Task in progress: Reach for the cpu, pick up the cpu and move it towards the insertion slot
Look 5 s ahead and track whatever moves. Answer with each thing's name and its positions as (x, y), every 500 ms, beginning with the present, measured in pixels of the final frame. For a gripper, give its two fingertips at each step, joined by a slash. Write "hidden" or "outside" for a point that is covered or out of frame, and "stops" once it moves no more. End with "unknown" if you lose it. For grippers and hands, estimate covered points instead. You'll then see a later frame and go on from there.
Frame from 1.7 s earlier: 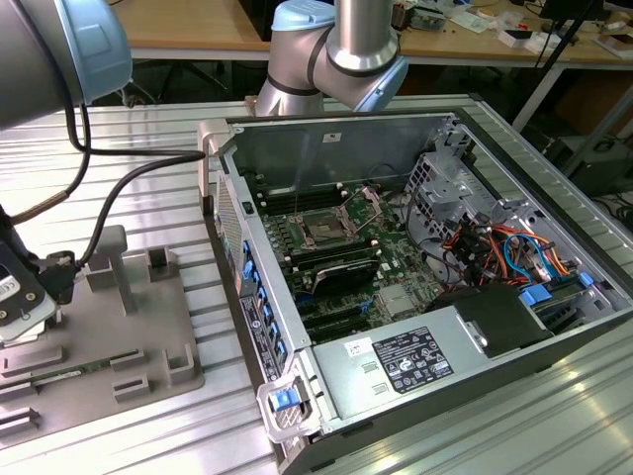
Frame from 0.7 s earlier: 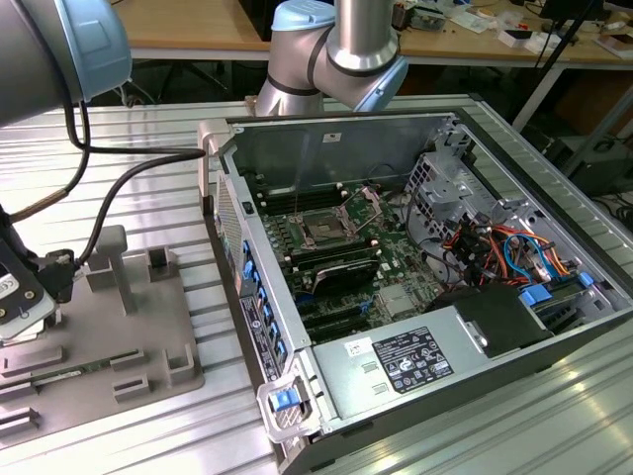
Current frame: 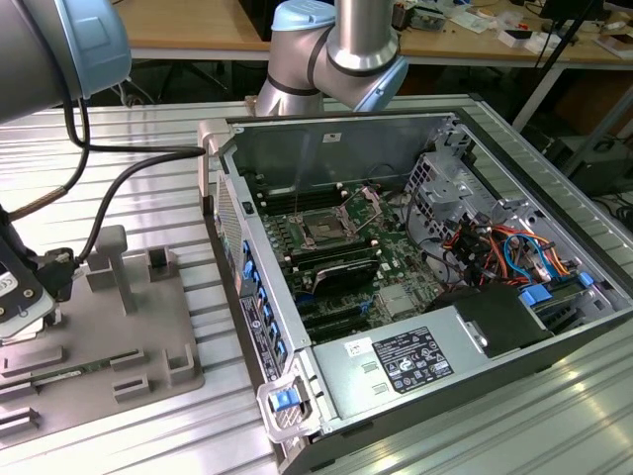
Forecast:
silver square CPU: (21, 323) (21, 322) (20, 320) (18, 318) (17, 317) (17, 315) (16, 315) (15, 314) (15, 313) stops
gripper: (56, 326)/(8, 338) (55, 326)/(7, 338) (54, 325)/(6, 336) (53, 323)/(5, 335) (53, 322)/(4, 334) (52, 321)/(3, 333) (52, 321)/(3, 333) (51, 320)/(2, 332) (50, 319)/(1, 331) stops

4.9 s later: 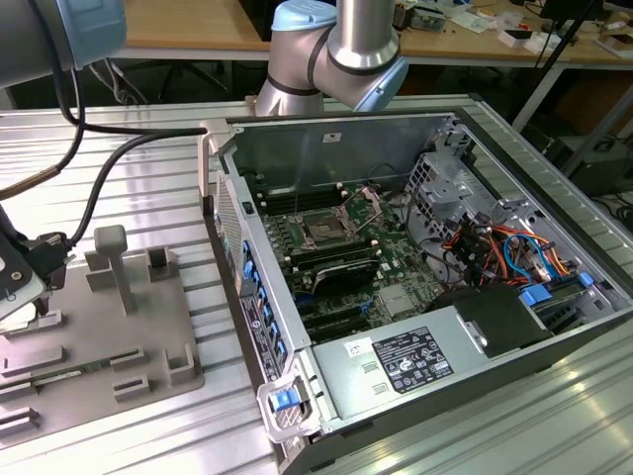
silver square CPU: (13, 309) (12, 307) (10, 305) (9, 301) (8, 299) (6, 297) (5, 295) (4, 294) stops
gripper: (48, 316)/outside (47, 314)/outside (46, 313)/outside (44, 310)/outside (43, 308)/outside (42, 306)/outside (40, 304)/outside (39, 302)/outside stops

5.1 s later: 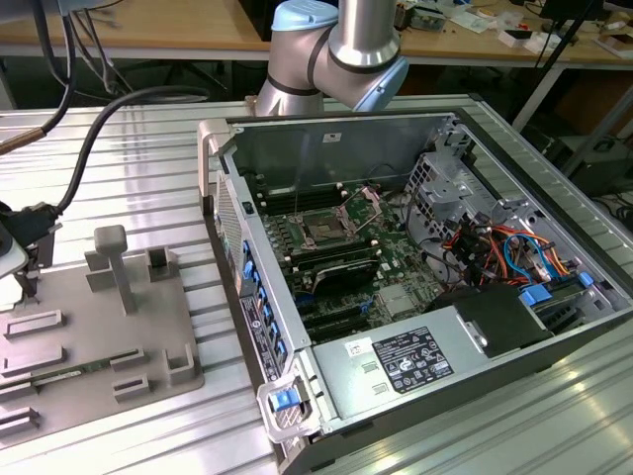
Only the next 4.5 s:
silver square CPU: (2, 289) (1, 286) (1, 283) (0, 281) (0, 278) (0, 274) stops
gripper: (36, 299)/outside (34, 296)/outside (32, 293)/outside (30, 290)/outside (29, 287)/outside (27, 285)/outside stops

